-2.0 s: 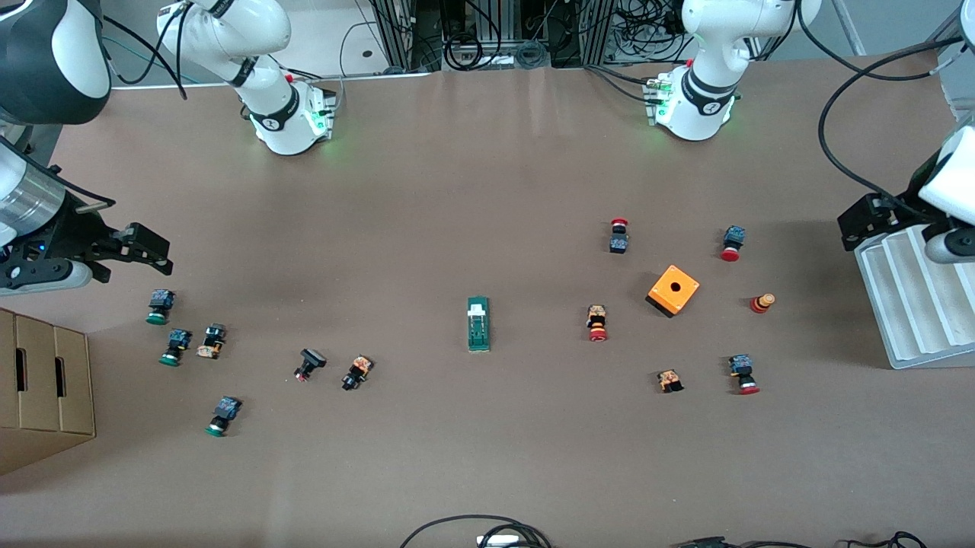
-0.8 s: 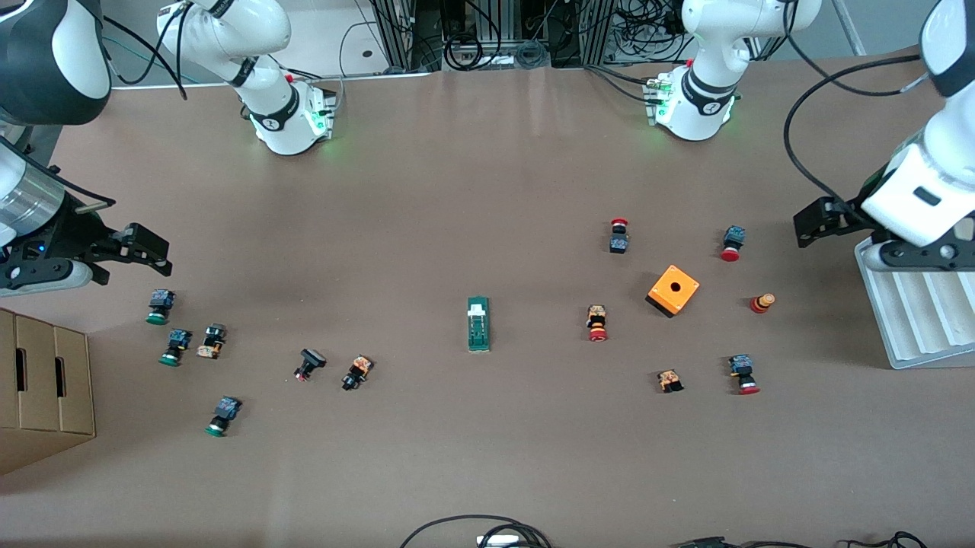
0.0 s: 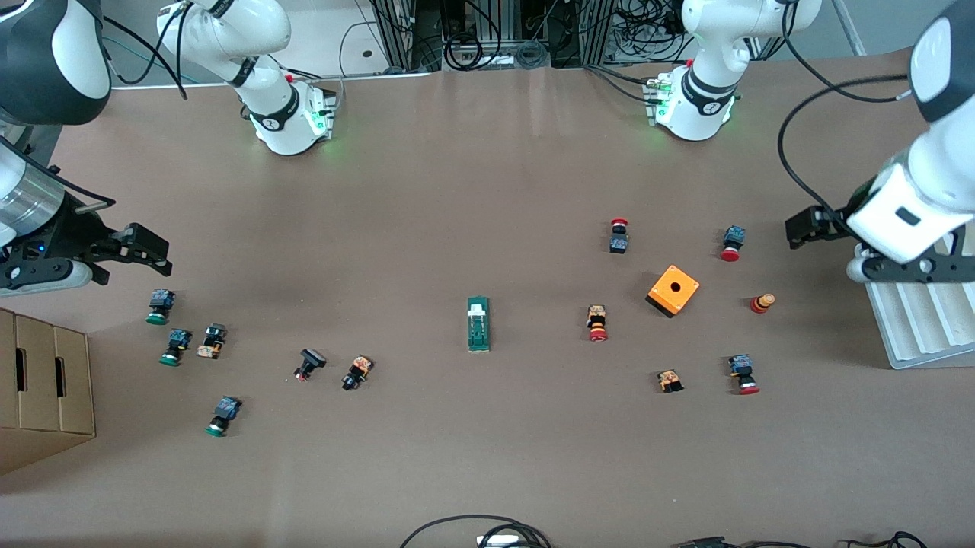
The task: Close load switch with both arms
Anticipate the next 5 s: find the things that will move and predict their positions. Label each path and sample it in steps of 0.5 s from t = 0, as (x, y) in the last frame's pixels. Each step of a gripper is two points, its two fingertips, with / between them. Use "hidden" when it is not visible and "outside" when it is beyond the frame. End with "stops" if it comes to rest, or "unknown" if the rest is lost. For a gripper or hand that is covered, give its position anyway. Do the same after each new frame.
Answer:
robot's left gripper: (794, 244)/(860, 243) (798, 257)/(860, 255) (771, 263)/(833, 264) (719, 298)/(777, 294) (658, 313)/(712, 300) (617, 336)/(665, 316) (597, 362)/(644, 346) (573, 374)/(620, 360) (515, 357)/(560, 346) (488, 352)/(531, 342) (463, 340)/(508, 334)

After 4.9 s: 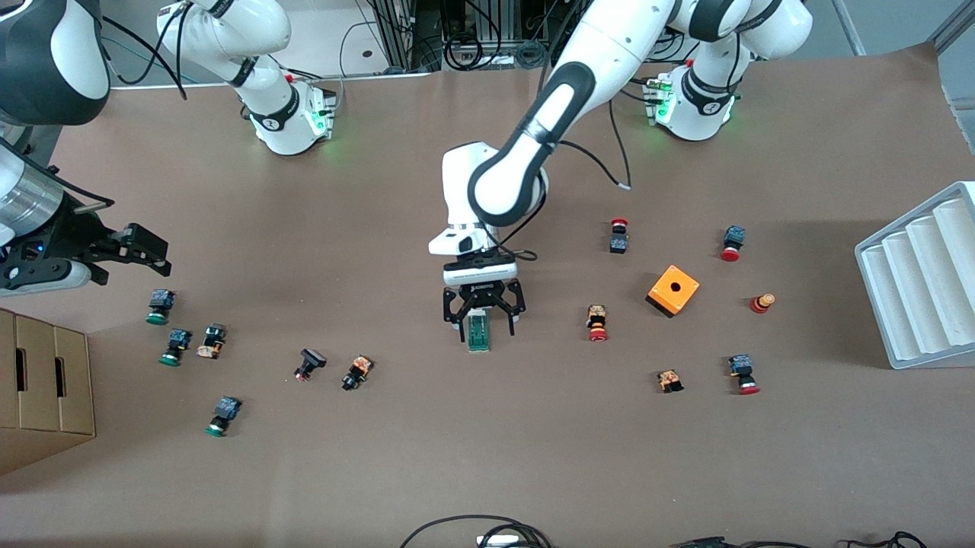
robot's left gripper: (466, 342)/(511, 335) (451, 336)/(494, 330) (447, 332)/(491, 326) (448, 321)/(489, 313) (451, 314)/(491, 306) (447, 306)/(487, 299) (448, 301)/(486, 294) (451, 299)/(489, 292) (455, 300)/(492, 293) stops
robot's right gripper: (110, 280)/(168, 272) (110, 280)/(167, 272) (110, 280)/(167, 272) (110, 280)/(167, 272) (110, 280)/(167, 272) (110, 280)/(167, 272) (110, 280)/(167, 272) (110, 280)/(167, 272) (110, 280)/(167, 272) (152, 285)/(208, 279) (252, 282)/(302, 282)

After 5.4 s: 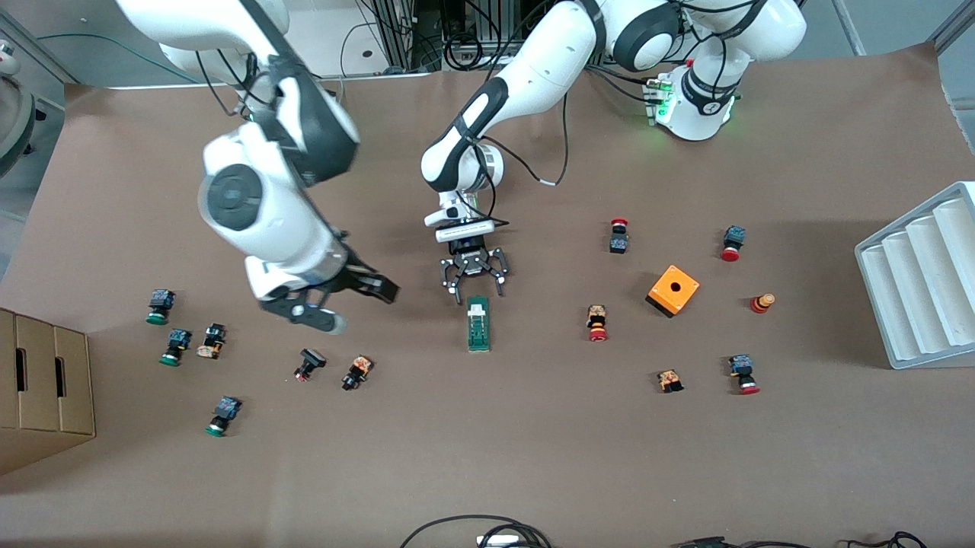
robot's right gripper: (345, 284)/(389, 298) (421, 283)/(455, 309) (450, 285)/(476, 316) (466, 289)/(483, 325) (471, 297)/(485, 331) (474, 305)/(485, 334) (470, 306)/(480, 334) (475, 298)/(485, 325) stops

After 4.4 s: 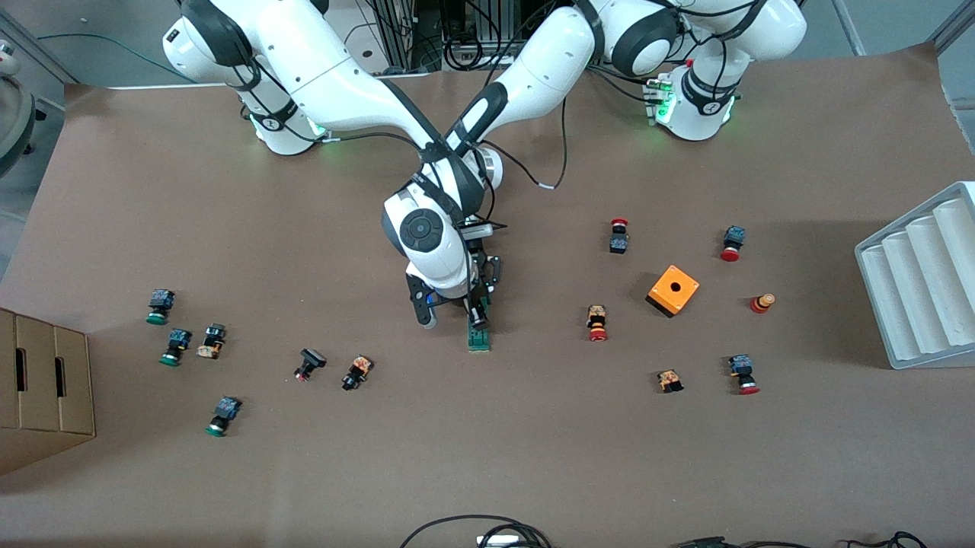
robot's right gripper: (477, 299)/(486, 323) (477, 303)/(485, 325) (479, 303)/(486, 321) (479, 304)/(485, 319) (478, 305)/(484, 320) (473, 315)/(478, 329) stops

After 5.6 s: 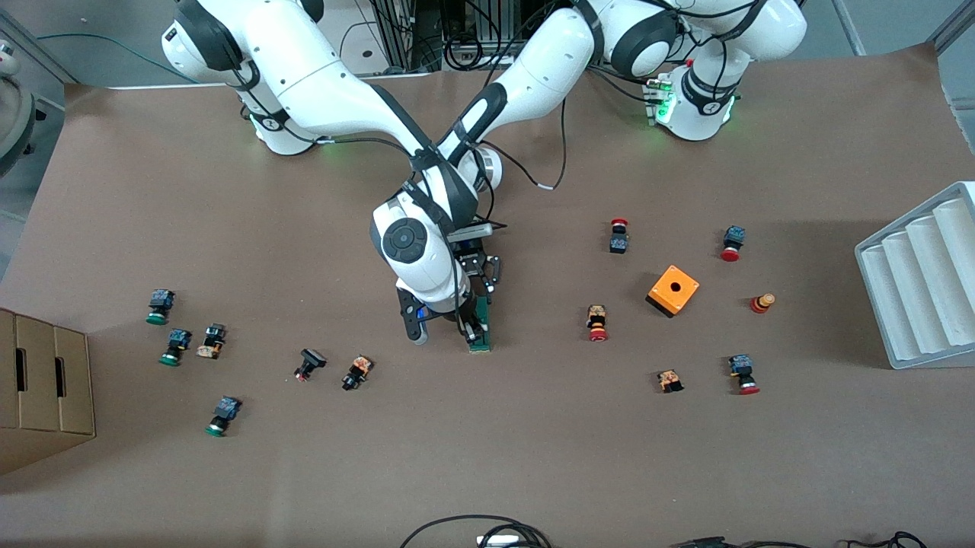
robot's left gripper: (469, 309)/(489, 304) (469, 309)/(489, 304) (469, 308)/(489, 304) (469, 308)/(489, 304) (469, 308)/(490, 304) (461, 304)/(498, 296) (460, 301)/(496, 291) (451, 292)/(489, 281) (440, 282)/(480, 270) (437, 272)/(482, 261) (441, 263)/(492, 255)
robot's right gripper: (478, 324)/(481, 331) (479, 330)/(481, 338) (482, 344)/(485, 353) (482, 344)/(485, 354) (456, 347)/(467, 376) (369, 323)/(399, 353) (231, 306)/(272, 317) (155, 259)/(206, 256) (118, 257)/(169, 248) (118, 265)/(170, 256) (109, 269)/(162, 261)

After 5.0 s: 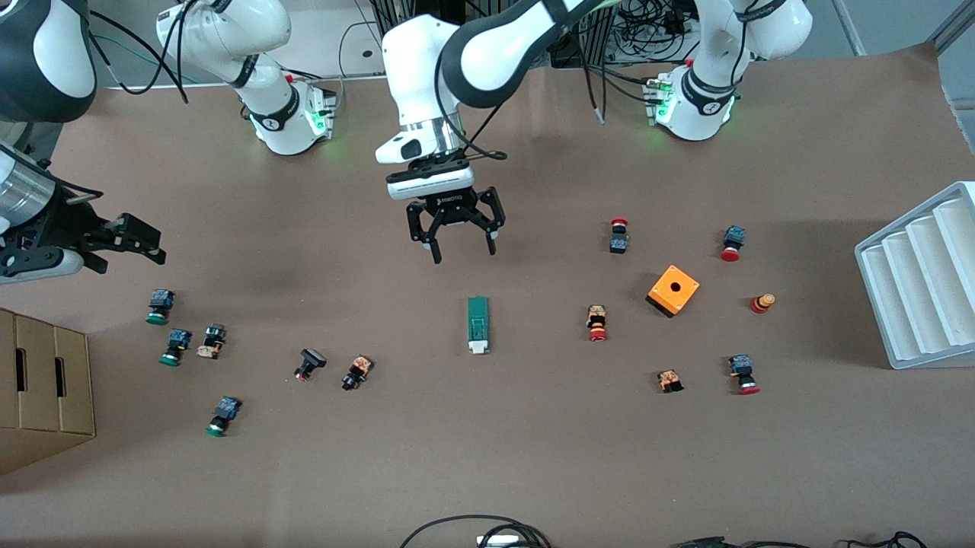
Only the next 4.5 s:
robot's left gripper: (441, 264)/(491, 256) (456, 267)/(514, 262) (511, 272)/(577, 274) (575, 287)/(645, 294) (693, 312)/(763, 310) (787, 321)/(848, 313) (848, 283)/(910, 275) (849, 251)/(912, 243) (845, 254)/(905, 244) (840, 259)/(899, 249)

